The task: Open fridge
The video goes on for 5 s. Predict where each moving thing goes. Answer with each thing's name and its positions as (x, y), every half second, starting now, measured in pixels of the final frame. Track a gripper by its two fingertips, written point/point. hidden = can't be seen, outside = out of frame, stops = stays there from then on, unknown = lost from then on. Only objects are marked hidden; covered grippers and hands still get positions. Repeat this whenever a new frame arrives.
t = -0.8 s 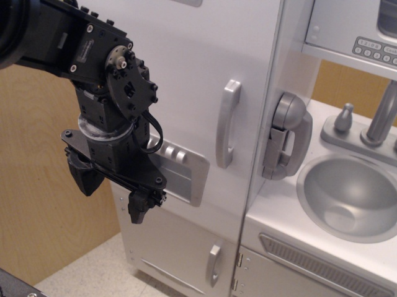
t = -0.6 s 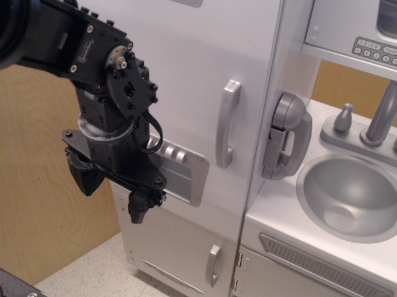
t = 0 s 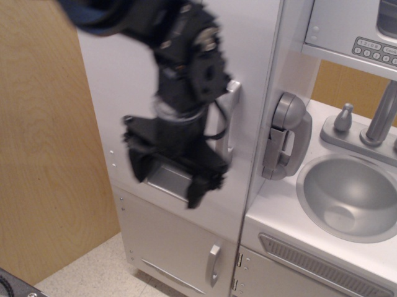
white fridge door: (177, 104) (177, 104) (177, 104) (177, 104) (176, 105) (172, 107) (162, 113) stops
black robot gripper: (140, 182)/(192, 208) (182, 164)/(234, 187) (184, 144)/(234, 166) (187, 125)/(235, 144) (196, 127)/(229, 140) (195, 140)/(212, 148) (158, 170)/(183, 186) (161, 196)/(204, 226) (231, 192)/(283, 222) (246, 165)/(297, 188) (229, 132)/(279, 152)

